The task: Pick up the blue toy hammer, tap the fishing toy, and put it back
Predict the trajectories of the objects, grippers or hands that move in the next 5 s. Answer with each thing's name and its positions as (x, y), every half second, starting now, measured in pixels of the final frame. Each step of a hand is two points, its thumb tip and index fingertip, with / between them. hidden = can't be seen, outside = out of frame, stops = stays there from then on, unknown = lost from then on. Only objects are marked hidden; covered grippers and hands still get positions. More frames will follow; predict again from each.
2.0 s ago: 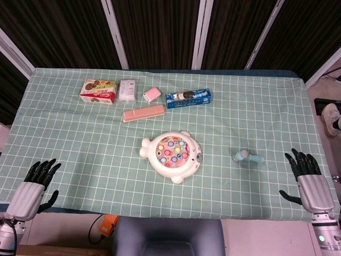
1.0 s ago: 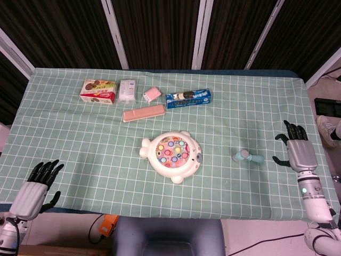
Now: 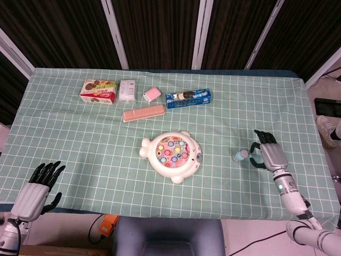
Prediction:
blue toy hammer: (248, 157) (248, 157) (248, 157) (248, 157) (248, 156) (249, 156) (249, 155) (249, 155) (249, 154) (246, 150) (220, 147)
right robot hand: (250, 158)/(251, 153) (248, 159)/(249, 153) (247, 159)/(248, 154) (246, 159)/(248, 154) (247, 159)/(248, 153) (247, 158)/(249, 152) (247, 157)/(249, 151) (247, 157)/(249, 151) (247, 156)/(249, 151) (245, 153)/(247, 147) (219, 151)/(221, 143)

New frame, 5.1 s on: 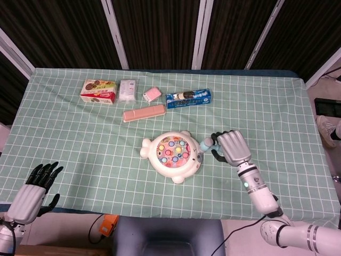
blue toy hammer: (214, 147) (193, 143) (188, 144) (188, 146) (192, 145) (195, 149) (195, 150) (207, 147) (228, 152) (229, 156) (230, 157)
right robot hand: (213, 150)/(214, 143) (192, 147)/(190, 137) (188, 148)/(184, 138) (188, 150)/(185, 139) (192, 149)/(189, 138) (195, 153)/(192, 142) (195, 154)/(193, 143) (206, 150)/(206, 140) (227, 155)/(228, 147) (228, 159)/(229, 151) (228, 159)/(230, 152)

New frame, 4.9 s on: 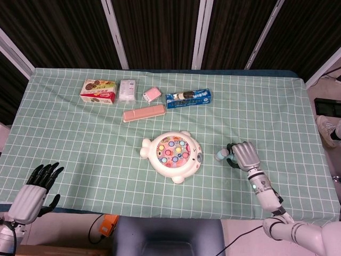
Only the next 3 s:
blue toy hammer: (229, 156) (231, 158) (234, 158) (236, 158) (236, 155) stops
right robot hand: (228, 159)/(230, 151) (229, 160)/(231, 152) (232, 161)/(233, 152) (235, 163)/(233, 152) (233, 160)/(233, 150) (234, 157)/(235, 148) (243, 167)/(243, 141)

